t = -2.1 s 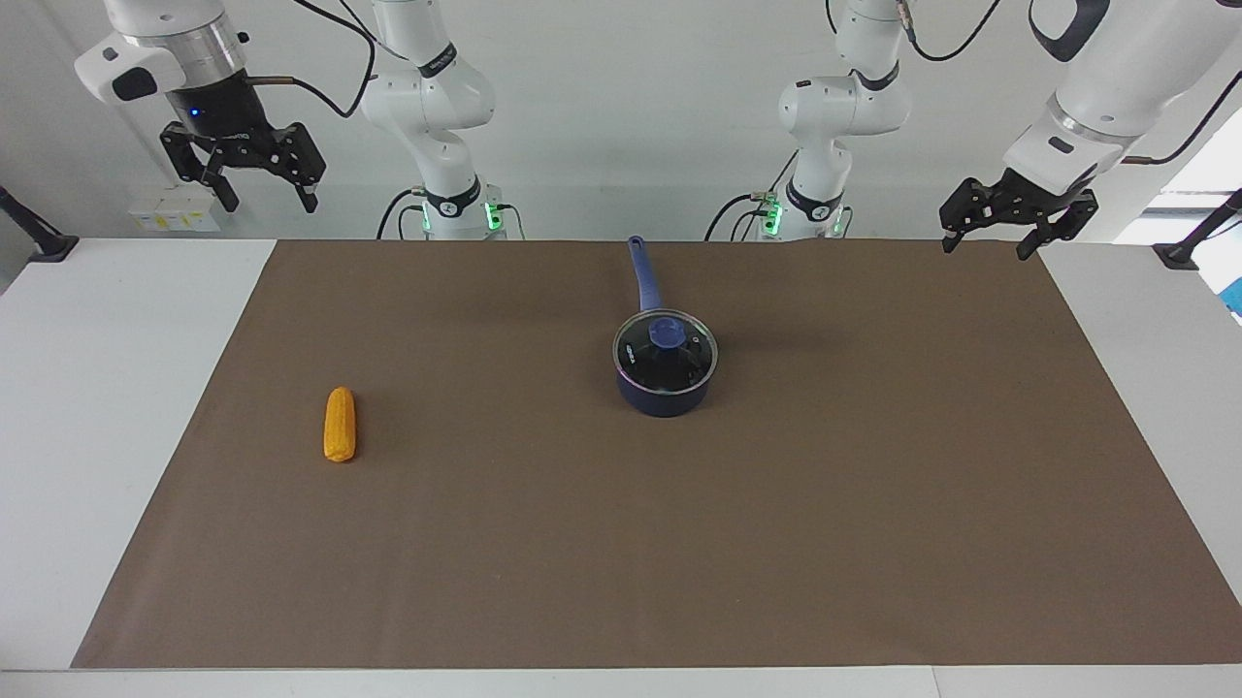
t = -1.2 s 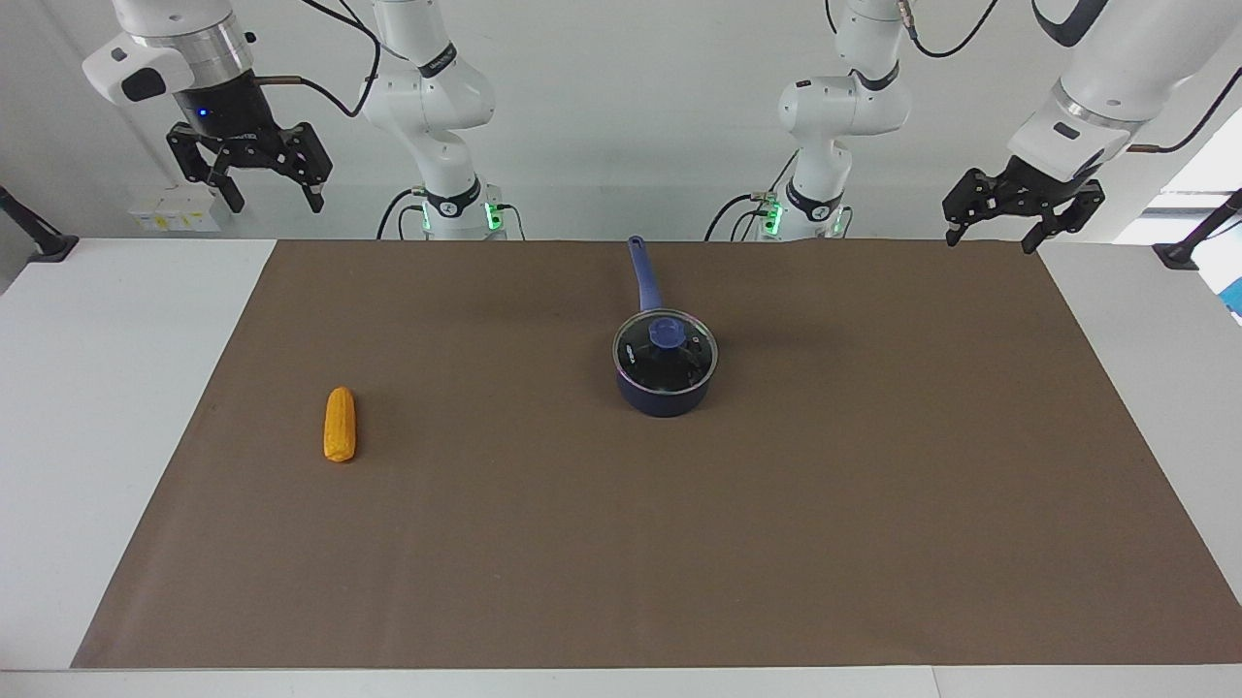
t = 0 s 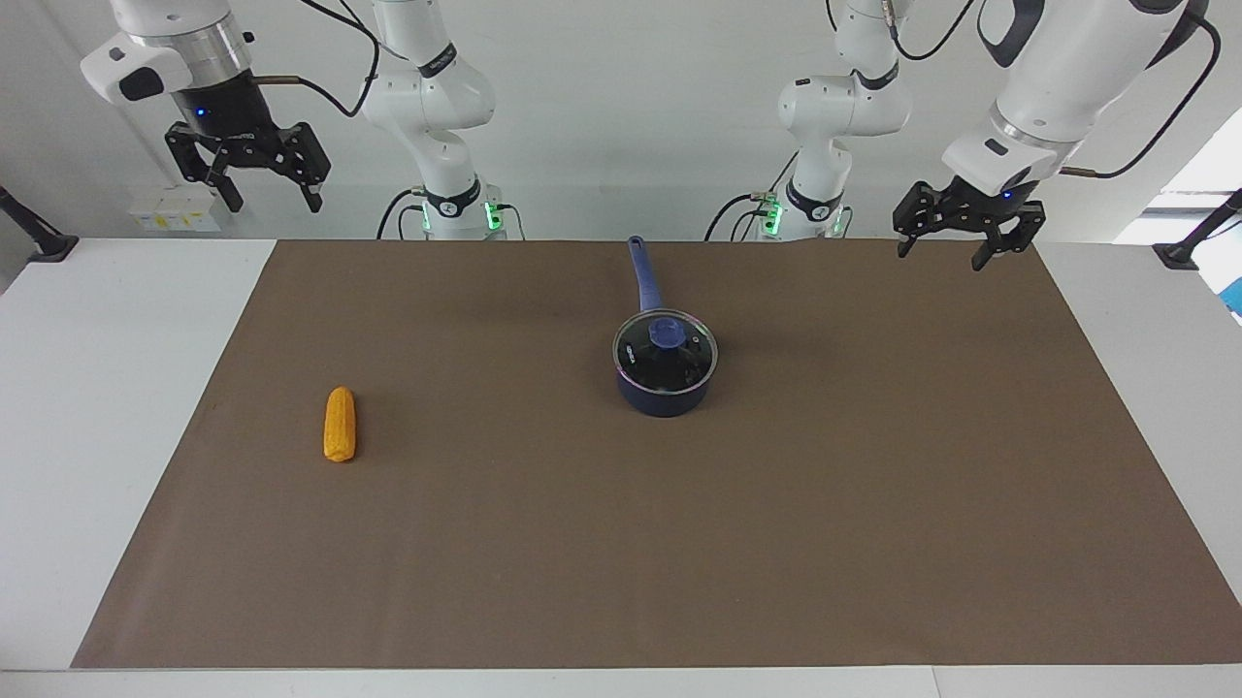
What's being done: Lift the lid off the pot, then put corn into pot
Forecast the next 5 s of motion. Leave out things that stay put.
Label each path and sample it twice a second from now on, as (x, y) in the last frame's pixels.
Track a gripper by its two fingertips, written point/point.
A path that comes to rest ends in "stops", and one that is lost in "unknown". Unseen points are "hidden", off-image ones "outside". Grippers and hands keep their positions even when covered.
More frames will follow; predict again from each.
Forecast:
yellow corn cob: (340, 425) (340, 425) (340, 425) (340, 425) (340, 425) (339, 425) (333, 428) (321, 427) (348, 388) (460, 360) (596, 344)
glass lid with blue knob: (666, 349) (666, 349) (666, 349) (666, 349) (666, 349) (668, 349) (675, 347) (719, 348) (789, 357) (886, 369) (929, 373)
robot's left gripper: (883, 261)/(951, 274) (814, 288)/(878, 301) (728, 315)/(789, 325) (656, 340)/(712, 344) (639, 340)/(693, 343) (652, 344)/(684, 346) (656, 335)/(689, 336) (724, 348)/(752, 346) (811, 363)/(839, 362) (896, 366)/(923, 367) (914, 375)/(939, 377)
robot's right gripper: (233, 205)/(306, 207) (257, 277)/(325, 278) (271, 390)/(333, 389) (295, 434)/(352, 428) (304, 449)/(360, 439) (318, 451)/(354, 444) (321, 453)/(345, 449) (307, 441)/(334, 438) (363, 388)/(390, 386) (502, 363)/(528, 363) (606, 352)/(630, 353)

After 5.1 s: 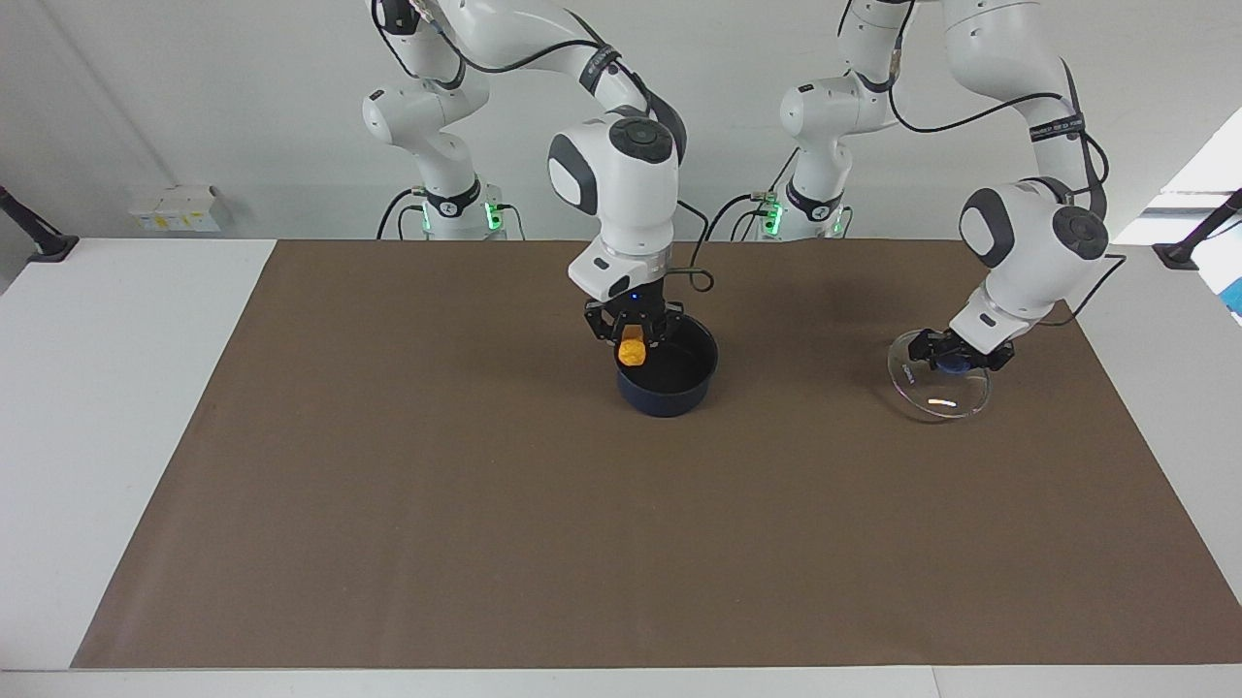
yellow corn cob: (631, 339) (663, 350) (662, 356) stops
robot's left gripper: (928, 373)/(952, 376) (937, 371)/(969, 376) (945, 374)/(998, 380) (909, 394)/(964, 392) (915, 357)/(974, 356) (934, 309)/(998, 310) (947, 270)/(1013, 272) (951, 244)/(1020, 247) (961, 244)/(1030, 246) stops
robot's right gripper: (620, 356)/(644, 357) (652, 367)/(675, 367) (649, 373)/(671, 374) (647, 375)/(669, 375) (652, 378)/(674, 378) (637, 376)/(687, 376) (606, 379)/(663, 381) (502, 368)/(566, 371) (396, 316)/(467, 317) (327, 246)/(401, 246) (260, 211)/(333, 210)

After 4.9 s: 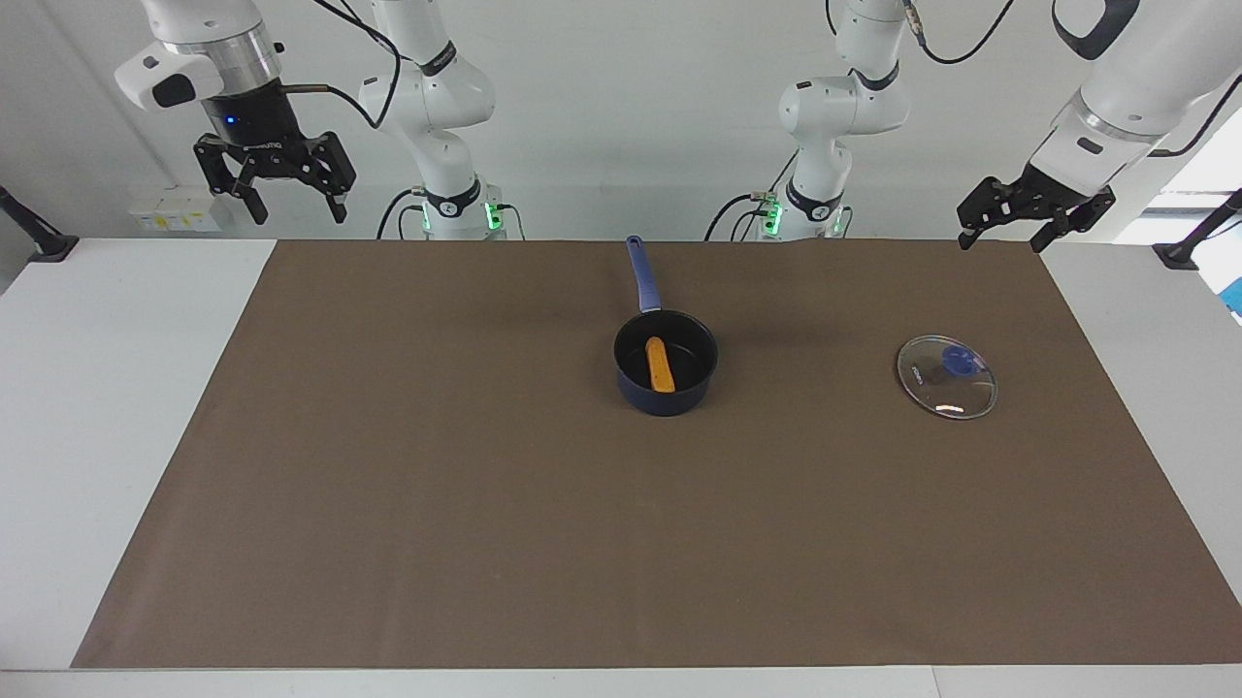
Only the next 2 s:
robot's right gripper: (266, 219)/(339, 219) (267, 202)/(338, 201) (253, 198)/(321, 197) (233, 207)/(304, 206) (231, 211)/(303, 210)

